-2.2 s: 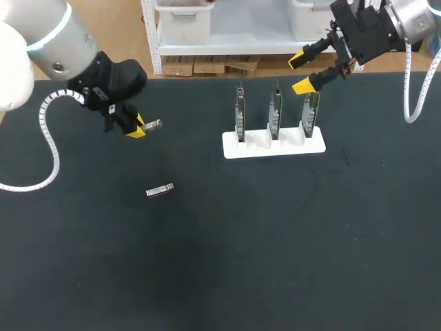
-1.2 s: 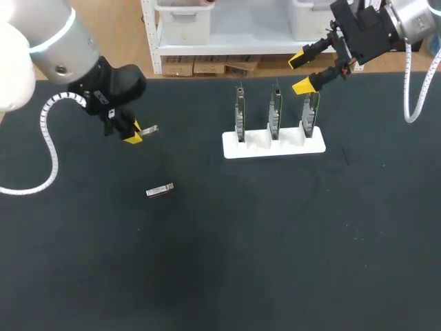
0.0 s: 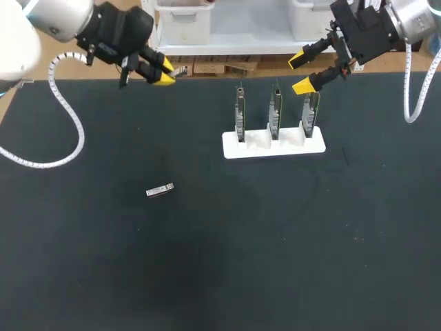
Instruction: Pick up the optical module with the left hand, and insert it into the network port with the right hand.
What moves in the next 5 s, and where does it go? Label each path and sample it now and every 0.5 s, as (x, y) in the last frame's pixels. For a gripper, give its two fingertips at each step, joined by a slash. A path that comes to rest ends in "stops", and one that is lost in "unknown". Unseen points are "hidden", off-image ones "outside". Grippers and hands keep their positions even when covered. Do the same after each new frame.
silver optical module: (176, 72) (180, 60) (189, 50) (208, 42) (218, 33) (220, 31) (229, 34) (244, 34) (257, 40) (263, 45) (264, 45)
robot's left gripper: (172, 74)/(171, 79) (171, 66)/(170, 71) (187, 51)/(186, 57) (206, 45)/(205, 51) (216, 38)/(215, 43) (219, 35)/(218, 41) (230, 36)/(229, 42) (245, 39)/(244, 44) (259, 50)/(258, 55) (266, 56)/(265, 61) (265, 53)/(264, 58)

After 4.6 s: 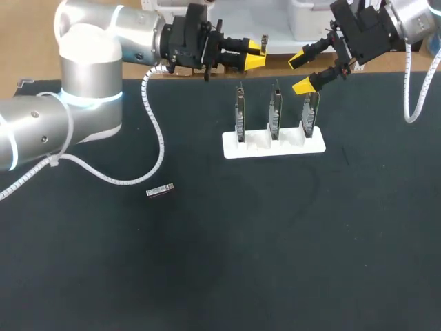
silver optical module: (264, 46) (264, 45) (266, 45) (269, 47) (272, 49) (275, 50) (280, 51) (284, 53) (286, 55) (284, 61) (282, 63)
robot's left gripper: (265, 54)/(264, 59) (265, 53)/(265, 58) (270, 54)/(269, 59) (266, 60)/(265, 64) (267, 62)/(267, 66) (275, 58)/(276, 63) (277, 61)/(278, 65) (286, 63)/(286, 67) (286, 65)/(287, 69) (283, 71)/(284, 75) (282, 72)/(283, 76)

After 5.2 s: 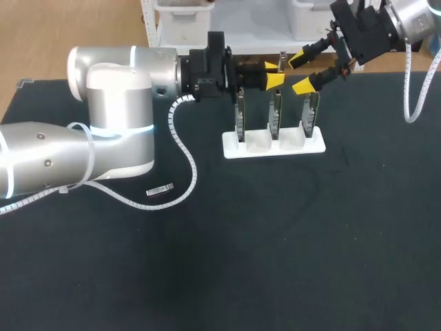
robot's left gripper: (282, 72)/(282, 76) (281, 72)/(282, 76) (281, 72)/(282, 76) (281, 72)/(282, 76) (281, 72)/(282, 76) (281, 72)/(282, 76) (281, 72)/(282, 76) (280, 65)/(284, 84) (279, 61)/(285, 89) (274, 62)/(280, 90) (263, 62)/(271, 91)
robot's right gripper: (295, 89)/(292, 66) (295, 89)/(292, 66) (295, 80)/(290, 56) (290, 69)/(283, 44) (282, 68)/(274, 42) (281, 65)/(275, 49) (280, 60)/(279, 56) stops

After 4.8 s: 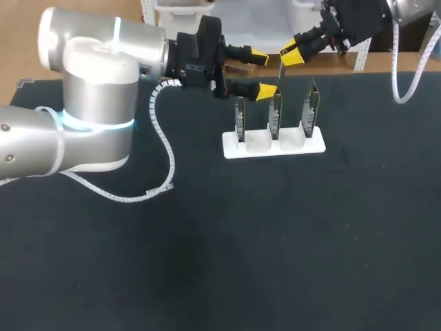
silver optical module: (282, 65) (282, 65) (283, 65) (283, 65) (283, 65) (283, 65) (282, 65) (281, 70) (280, 75) stops
robot's left gripper: (266, 61)/(273, 89) (264, 63)/(271, 91) (259, 72)/(266, 97) (260, 70)/(268, 94) (259, 70)/(266, 94) (261, 67)/(268, 91) stops
robot's right gripper: (283, 60)/(282, 56) (283, 60)/(282, 56) (284, 60)/(283, 56) (284, 60)/(283, 56) (284, 61)/(282, 57) (284, 60)/(283, 56) (283, 61)/(282, 57) (286, 65)/(284, 62) (280, 70)/(278, 67) stops

